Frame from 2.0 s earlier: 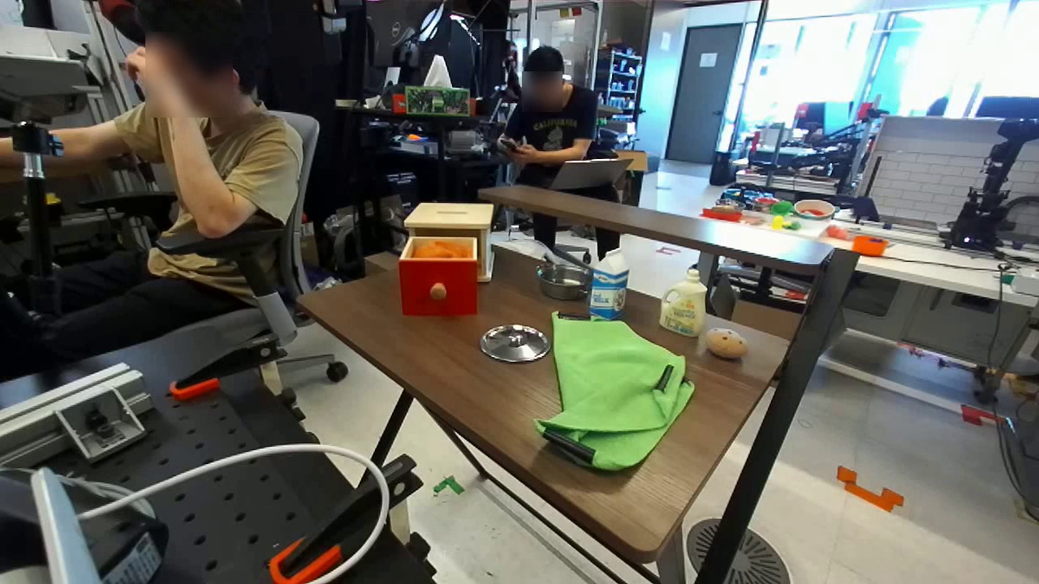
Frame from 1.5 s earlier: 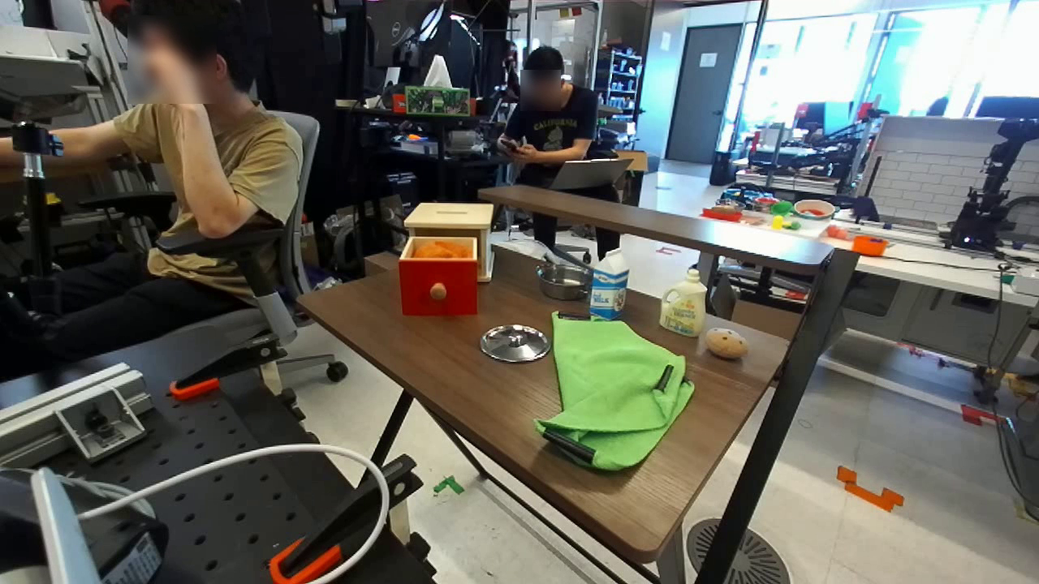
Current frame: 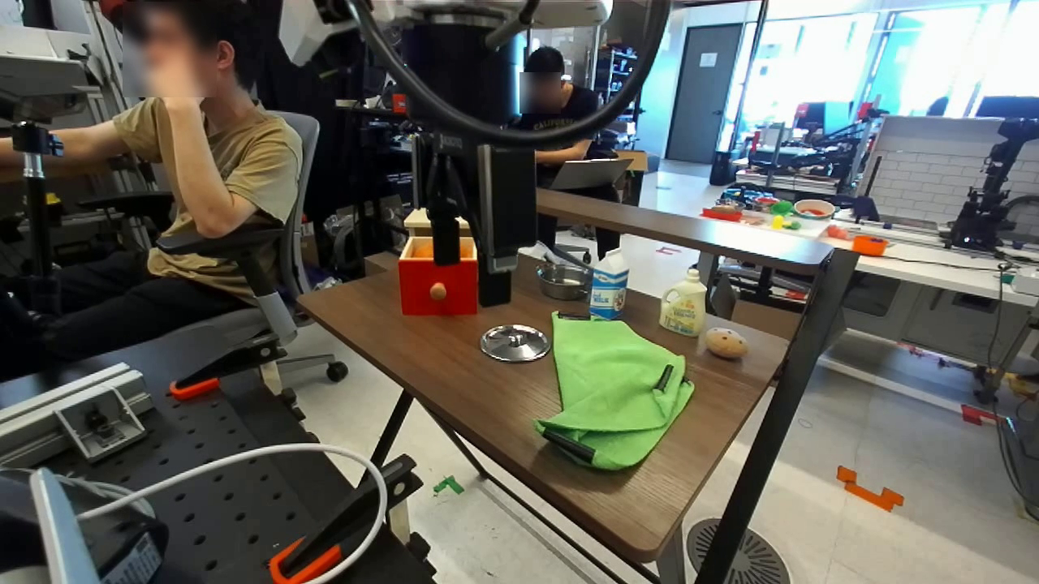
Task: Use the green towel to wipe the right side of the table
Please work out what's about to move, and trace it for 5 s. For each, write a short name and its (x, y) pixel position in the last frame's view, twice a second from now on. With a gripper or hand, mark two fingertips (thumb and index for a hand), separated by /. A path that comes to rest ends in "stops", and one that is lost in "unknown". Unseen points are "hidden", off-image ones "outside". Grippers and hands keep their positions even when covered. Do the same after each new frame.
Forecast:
green towel: (614, 391) (614, 391) (614, 391) (613, 391) (610, 391) (618, 382) (626, 389) (641, 396) (656, 403) (654, 407) (644, 404)
human hand: outside outside outside (630, 375)/(656, 386) (640, 320)/(648, 323) (657, 308)/(664, 312) (684, 338)/(691, 332) (723, 328)/(725, 317) (761, 318)/(760, 302) (759, 337)/(763, 327) (720, 473)/(685, 447)
gripper: (492, 302)/(448, 265) (510, 298)/(469, 263) stops

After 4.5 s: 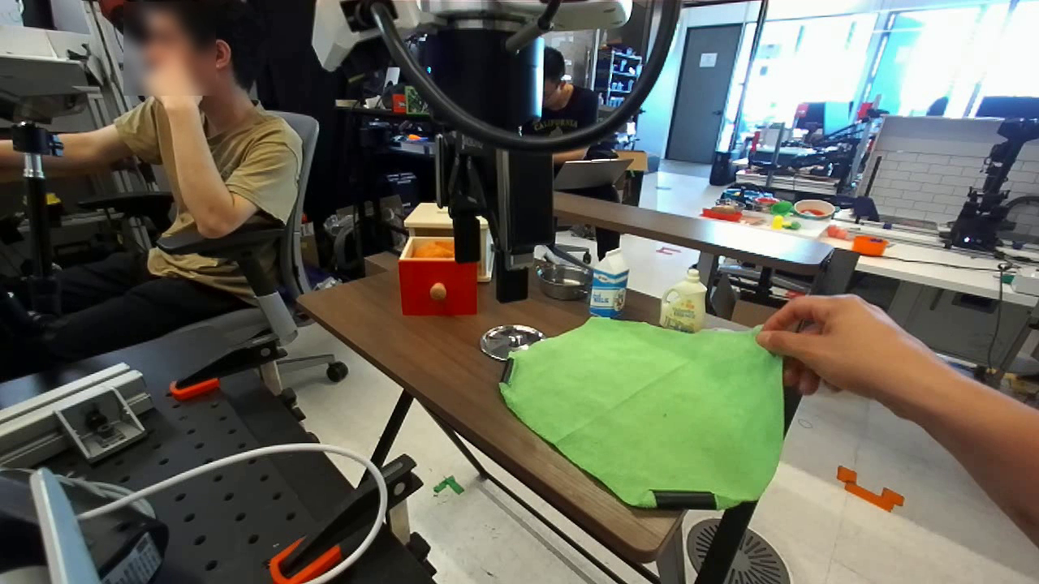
green towel: (654, 407) (644, 404) (599, 395) (593, 391) (595, 392) (597, 396) (586, 396) (582, 395) (585, 393) (604, 390) (596, 391)
human hand: (758, 339)/(763, 329) (717, 482)/(679, 456) (534, 370)/(510, 352) (695, 381)/(670, 352) (692, 364)/(681, 347) (645, 391)/(630, 377) (536, 372)/(515, 361) (483, 445)/(491, 378) (485, 472)/(512, 374) (610, 334)/(616, 297) (573, 370)/(564, 344)

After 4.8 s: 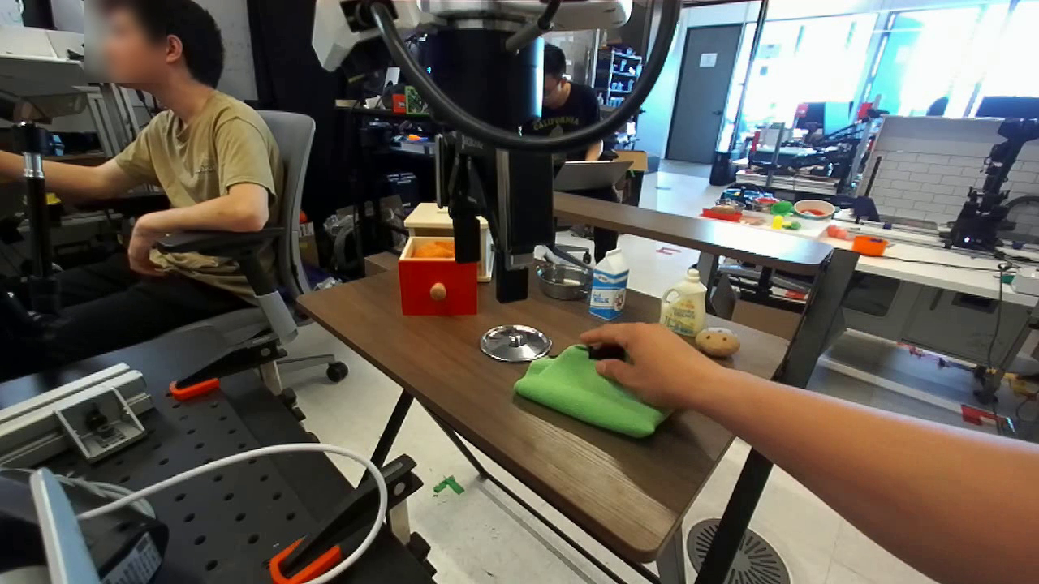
human hand: (597, 367)/(580, 339) (549, 385)/(550, 360) (681, 539)/(662, 502) outside outside outside outside outside outside outside outside
gripper: (510, 298)/(469, 263) (510, 298)/(469, 263) (510, 298)/(469, 263) (510, 298)/(469, 263) (510, 298)/(469, 263) (510, 298)/(469, 263) (515, 326)/(485, 285) (591, 367)/(552, 324) (616, 389)/(580, 349) (628, 381)/(595, 345) (637, 395)/(604, 357)

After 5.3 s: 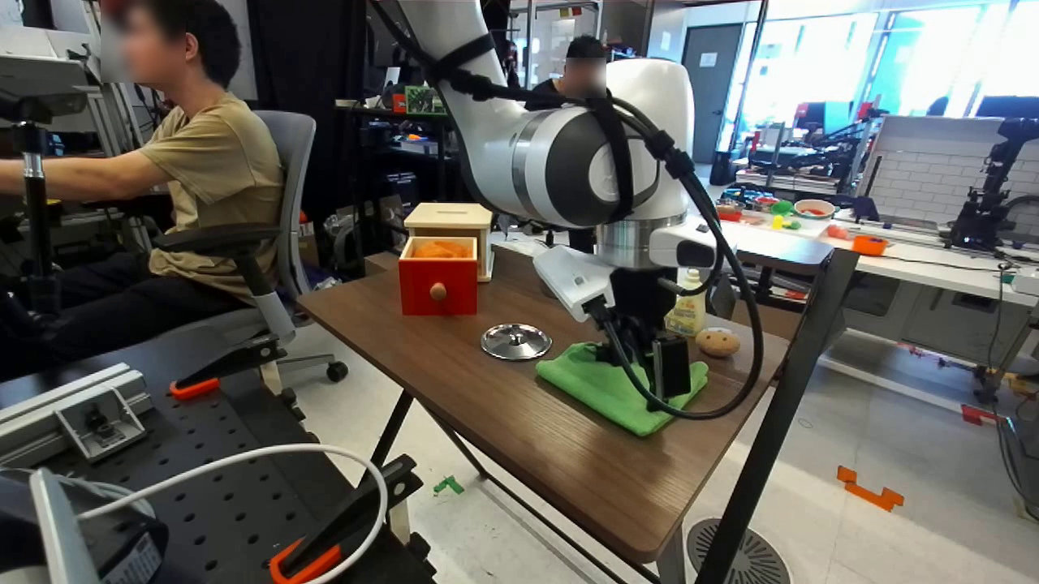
green towel: (622, 386) (643, 407) (623, 387) (613, 375) (606, 363) (624, 383) (643, 402) (612, 362) (601, 352) (633, 375) (672, 422)
round silver pot lid: (515, 342) (515, 342) (515, 342) (511, 340) (507, 337) (507, 337) (507, 337) (506, 337) (495, 333) stops
gripper: (654, 412)/(619, 372) (675, 445)/(637, 398) (649, 434)/(619, 391) (614, 393)/(593, 357) (623, 402)/(602, 363) (665, 448)/(638, 399) (665, 445)/(638, 396) (630, 383)/(611, 345) (614, 370)/(598, 334) (648, 403)/(631, 360) (695, 463)/(671, 405)

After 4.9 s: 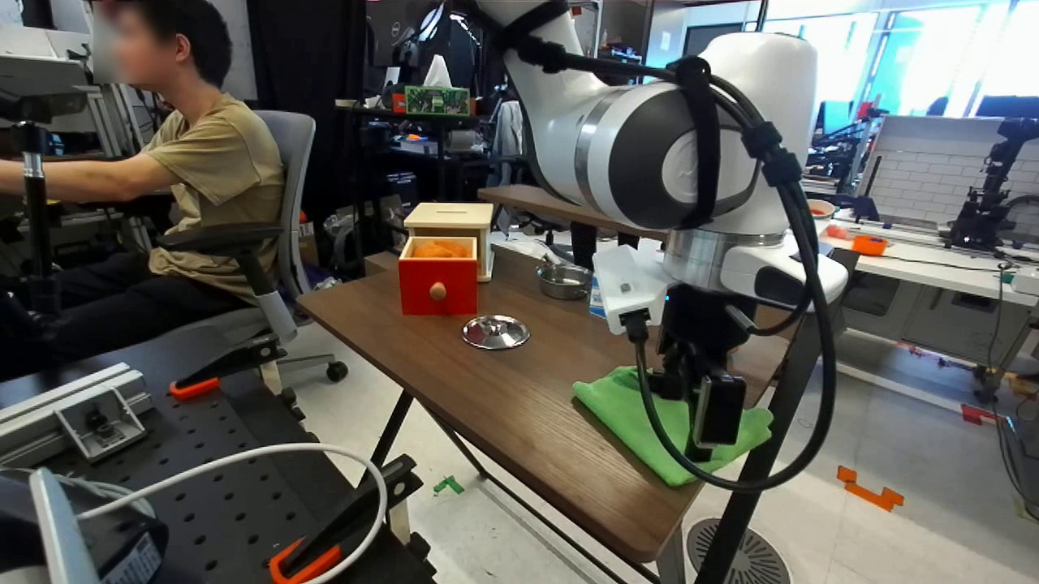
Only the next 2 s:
green towel: (672, 422) (665, 419) (604, 371) (583, 356) (581, 355)
gripper: (691, 458)/(668, 401) (686, 456)/(662, 400) (622, 398)/(604, 356) (600, 370)/(585, 332) (630, 289)/(606, 255)

